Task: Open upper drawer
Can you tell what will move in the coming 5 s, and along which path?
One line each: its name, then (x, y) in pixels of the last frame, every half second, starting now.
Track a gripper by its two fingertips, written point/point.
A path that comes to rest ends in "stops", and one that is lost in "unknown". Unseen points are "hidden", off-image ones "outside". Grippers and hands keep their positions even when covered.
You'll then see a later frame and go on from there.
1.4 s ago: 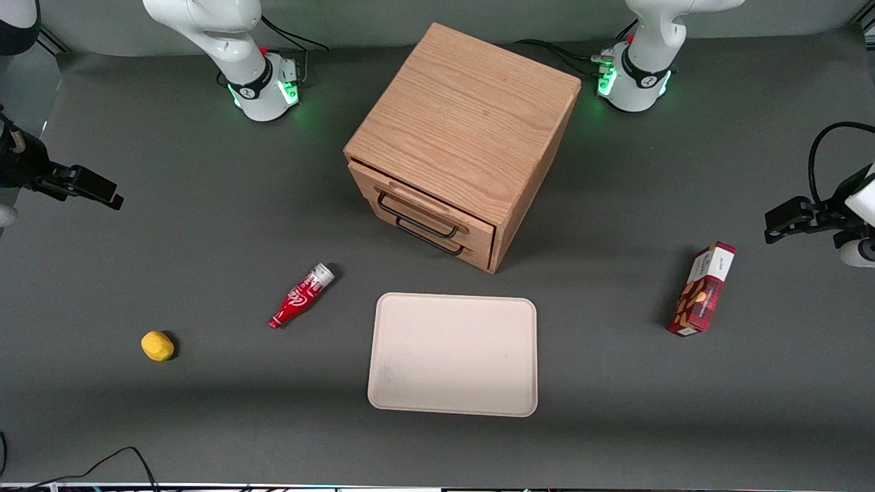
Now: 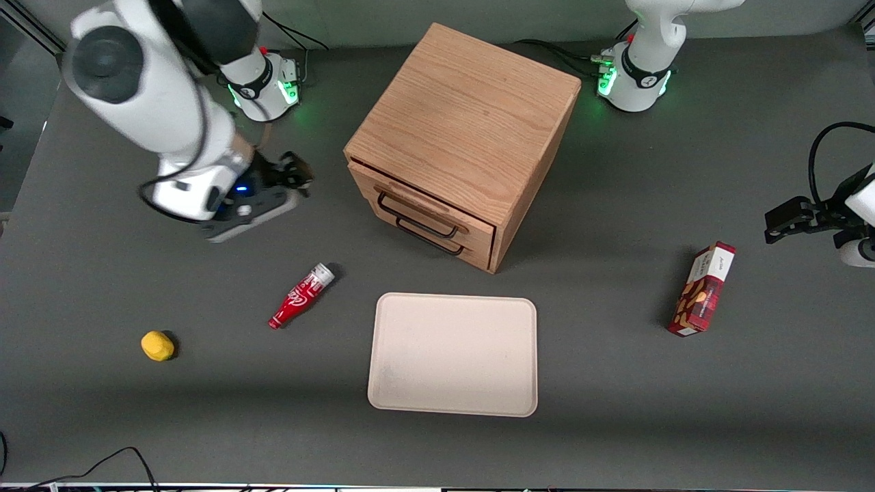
upper wooden drawer: (453, 150) (453, 150) (453, 150) (453, 150) (446, 163) (434, 185) (422, 207) (409, 229) (399, 245) (394, 253) (392, 256)
gripper: (255, 216)/(303, 194) (324, 229)/(360, 196) (356, 242)/(385, 203) (382, 250)/(408, 213) (390, 258)/(414, 221) (373, 276)/(398, 240) (339, 305)/(367, 269) (312, 331)/(342, 293) (303, 343)/(332, 306) (292, 351)/(323, 314) (190, 355)/(235, 318)

